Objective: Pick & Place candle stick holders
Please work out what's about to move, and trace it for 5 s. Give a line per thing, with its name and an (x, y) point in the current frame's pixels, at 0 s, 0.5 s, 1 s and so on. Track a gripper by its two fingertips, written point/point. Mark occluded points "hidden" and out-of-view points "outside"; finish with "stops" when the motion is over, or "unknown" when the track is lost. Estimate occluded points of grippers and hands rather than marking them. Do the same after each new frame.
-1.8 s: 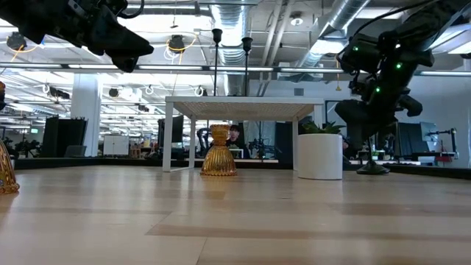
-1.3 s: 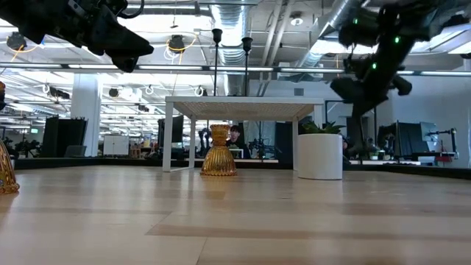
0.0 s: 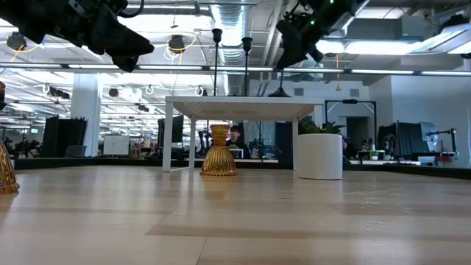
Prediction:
short black metal candlestick holder: (283, 68) (282, 68) (280, 68) (281, 70) (280, 74) (276, 82) stops
robot's right gripper: (278, 68)/(278, 68) (276, 70)/(276, 70) (275, 69)/(275, 69) (275, 69)/(275, 69) (274, 74)/(274, 74) (268, 84)/(268, 84) (268, 85)/(271, 86) (281, 59)/(287, 62) (324, 59)/(326, 61) (327, 78)/(327, 78) (309, 79)/(309, 79)

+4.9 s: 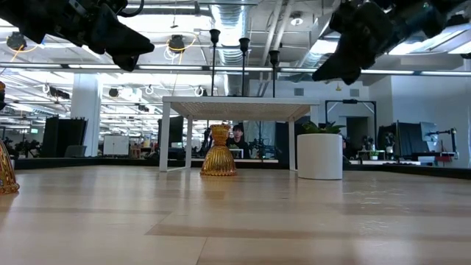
robot's left gripper: (152, 48)/(148, 44) (156, 78)/(152, 74) (157, 72)/(152, 67) (153, 74)/(148, 70) (174, 91)/(174, 89) (190, 109)/(193, 109) (202, 125)/(206, 125) (200, 138)/(205, 138) (200, 137)/(205, 138) (200, 137)/(205, 138) (210, 149)/(216, 148)
robot's right gripper: (312, 78)/(312, 78) (300, 85)/(300, 85) (300, 85)/(300, 85) (294, 69)/(294, 69) (296, 75)/(296, 75) (299, 79)/(299, 79) (302, 88)/(302, 88) stops

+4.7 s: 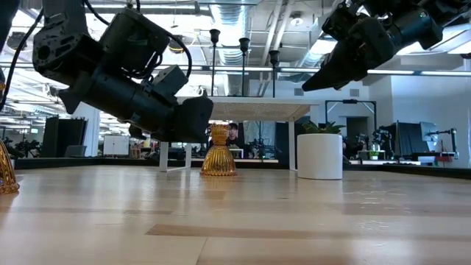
succulent in white pot: (320, 152) (320, 152) (320, 152) (320, 152) (320, 152) (320, 152) (315, 150) (306, 151) stops
robot's left gripper: (200, 138)/(205, 139) (210, 150)/(217, 149) (213, 140)/(218, 140) (196, 48)/(196, 48) outside outside outside outside stops
robot's right gripper: (303, 88)/(303, 88) (305, 91)/(305, 91) (305, 91)/(305, 91) (304, 91)/(304, 91) (303, 93)/(303, 93) (281, 88)/(281, 88) (255, 119)/(255, 119) (233, 96)/(233, 96) (240, 83)/(240, 83) (261, 65)/(261, 65) (269, 65)/(269, 65)

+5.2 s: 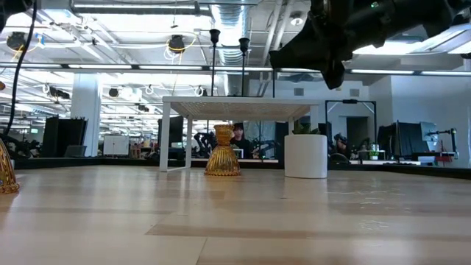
robot's right gripper: (271, 63)/(271, 63) (273, 62)/(273, 62) (273, 63)/(273, 63) (273, 62)/(273, 62) (273, 62)/(273, 62) (275, 62)/(275, 62) (277, 62)/(277, 62) (278, 66)/(278, 66) (279, 69)/(279, 69) (280, 71)/(280, 71) (282, 75)/(282, 75)

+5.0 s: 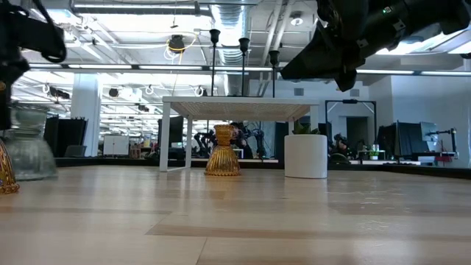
pale green ribbed glass candle holder: (27, 146) (84, 147) (131, 148) (143, 149) stops
robot's left gripper: (5, 124)/(5, 124) (67, 120)/(67, 120) (126, 113)/(126, 113) (125, 113)/(125, 113) (114, 105)/(114, 105) (109, 72)/(109, 72) (120, 44)/(120, 44) (134, 37)/(134, 37) (137, 36)/(137, 36) (141, 64)/(141, 64) (132, 91)/(132, 91)
robot's right gripper: (282, 75)/(282, 75) (282, 76)/(282, 76) (282, 76)/(282, 76) (282, 76)/(282, 76) (282, 76)/(282, 76) (287, 71)/(287, 71) (285, 75)/(285, 75) (278, 86)/(278, 86) (287, 101)/(287, 101) (284, 111)/(284, 111) (305, 87)/(305, 87)

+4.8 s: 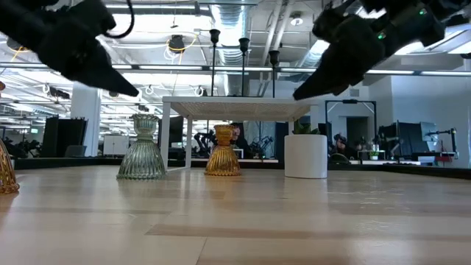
robot's left gripper: (136, 91)/(136, 91) (118, 104)/(118, 104) stops
robot's right gripper: (293, 98)/(293, 98) (320, 74)/(320, 74) (326, 78)/(326, 78) (326, 78)/(326, 78) (331, 64)/(331, 64) (333, 65)/(333, 65) (334, 68)/(334, 68) (335, 61)/(335, 61) (341, 58)/(341, 58) (348, 77)/(348, 77) (349, 79)/(349, 79)

